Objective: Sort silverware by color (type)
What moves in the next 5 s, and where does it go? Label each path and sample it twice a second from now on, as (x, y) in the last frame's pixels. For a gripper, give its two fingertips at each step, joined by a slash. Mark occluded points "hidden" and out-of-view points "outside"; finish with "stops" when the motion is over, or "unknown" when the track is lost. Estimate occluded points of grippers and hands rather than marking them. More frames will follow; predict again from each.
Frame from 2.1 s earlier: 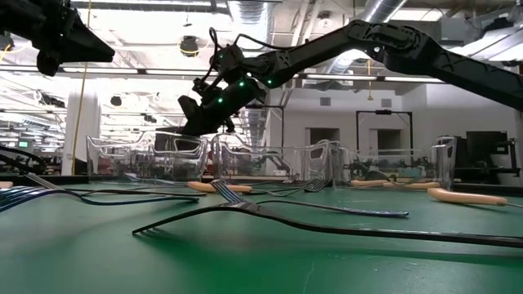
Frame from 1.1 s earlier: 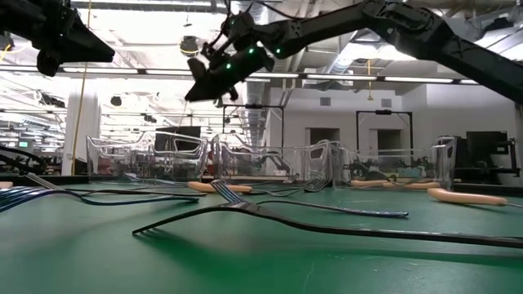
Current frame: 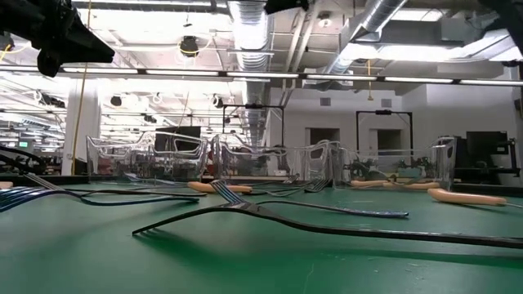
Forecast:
orange-handled fork: hidden hidden hidden hidden hidden hidden hidden hidden (8, 185) (37, 130) (88, 75)
robot's left gripper: (113, 60)/(115, 56) (113, 60)/(115, 56) (113, 60)/(115, 56) (112, 61)/(113, 56) (94, 63)/(91, 56) (29, 123)/(17, 117) outside outside outside outside (143, 18)/(142, 15)
robot's right gripper: (265, 9)/(267, 12) (316, 11)/(316, 16) (349, 35)/(351, 39) (468, 95)/(472, 95) (335, 81)/(337, 86) (334, 110)/(336, 115) (332, 108)/(334, 112) (332, 108)/(334, 112) (333, 108)/(334, 112) (317, 98)/(318, 103) (243, 17)/(244, 23)

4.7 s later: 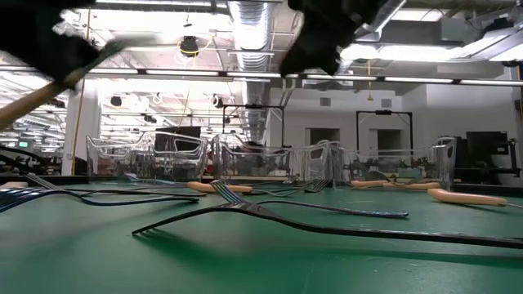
orange-handled fork: (59, 87) (113, 65) (168, 43) (222, 21) (226, 24) (233, 22) (270, 32) (327, 82) (358, 121) (374, 148) (391, 175)
robot's left gripper: (77, 90)/(74, 89) outside outside outside outside (240, 10)/(239, 2) (236, 32)/(235, 23) (235, 37)/(234, 28) (233, 43)/(232, 35) (230, 50)/(229, 42) (230, 52)/(229, 44)
robot's right gripper: (278, 65)/(279, 71) outside outside outside outside outside outside/(272, 1) (319, 80)/(320, 81) (348, 131)/(350, 130) (367, 166)/(368, 165) (380, 180)/(380, 179)

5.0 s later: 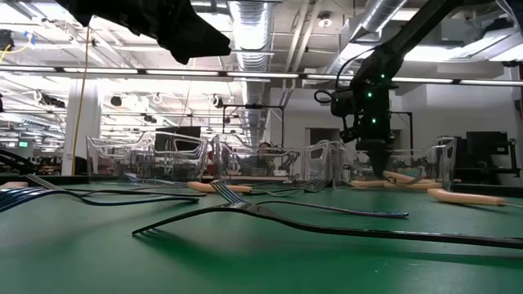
black metal fork: (113, 190) (113, 190) (113, 190) (113, 190) (113, 190) (113, 190) (113, 190) (113, 190) (109, 190) (103, 190) (98, 189)
robot's left gripper: (230, 52)/(229, 44) (230, 52)/(229, 44) (227, 58)/(226, 51) (227, 59)/(225, 52) (225, 62)/(224, 54) (195, 98)/(188, 91) (133, 144)/(127, 140) (110, 150)/(101, 149) (98, 167)/(88, 168) (73, 190)/(64, 192) (64, 195)/(63, 195)
robot's right gripper: (380, 180)/(380, 179) (382, 179)/(382, 178) (379, 181)/(381, 178) (373, 173)/(376, 172) (356, 124)/(360, 124) (348, 82)/(349, 85) (342, 84)/(343, 87) (338, 90)/(339, 94) stops

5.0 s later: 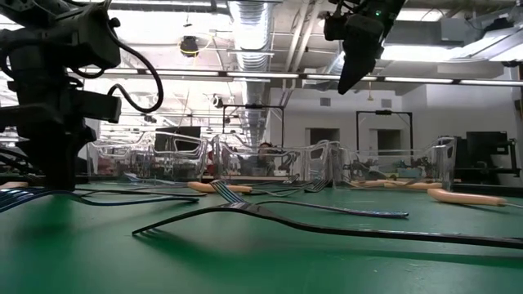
black metal fork: (98, 189) (121, 147) (153, 84) (178, 29) (181, 7) (174, 2) (173, 2) (172, 1) (172, 1) hidden hidden
robot's left gripper: (64, 195)/(63, 195) (102, 173)/(102, 173) (173, 68)/(173, 68) outside outside outside stops
robot's right gripper: (339, 90)/(339, 94) (333, 88)/(334, 91) (292, 51)/(293, 57) outside/(239, 8) outside outside outside outside stops

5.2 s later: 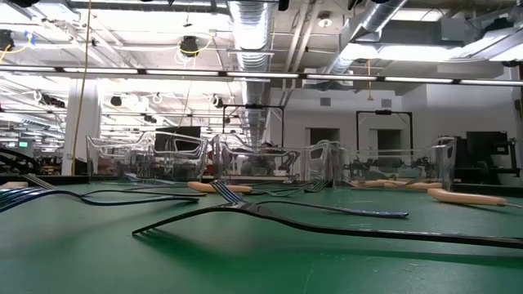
black metal fork: hidden hidden (184, 4) (186, 4) (186, 4) (189, 6) (205, 12) (211, 16) (217, 18) (221, 20) (223, 23)

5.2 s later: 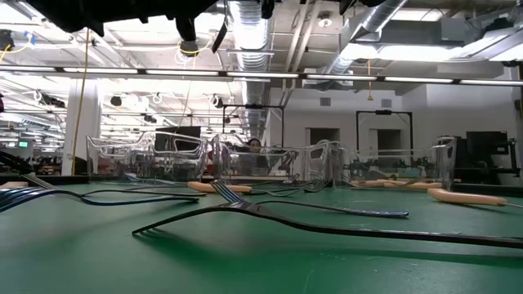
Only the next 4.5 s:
black metal fork: (224, 24) (226, 28) (261, 53) (296, 78) (287, 104) (279, 130) (270, 156) (271, 166) (271, 176) (271, 178)
robot's left gripper: outside (231, 11)/(230, 1) (221, 33)/(222, 24) (206, 48)/(208, 39) (202, 53)/(205, 44) (199, 63)/(202, 55) (196, 70)/(199, 62) (196, 70)/(199, 63) (195, 72)/(198, 64) (192, 64)/(194, 55)
robot's right gripper: outside outside (228, 23)/(228, 25) (281, 74)/(282, 75) (262, 94)/(263, 94) (257, 139)/(258, 139) (258, 155)/(258, 155) (258, 171)/(258, 171) (255, 168)/(255, 167) (258, 108)/(258, 108)

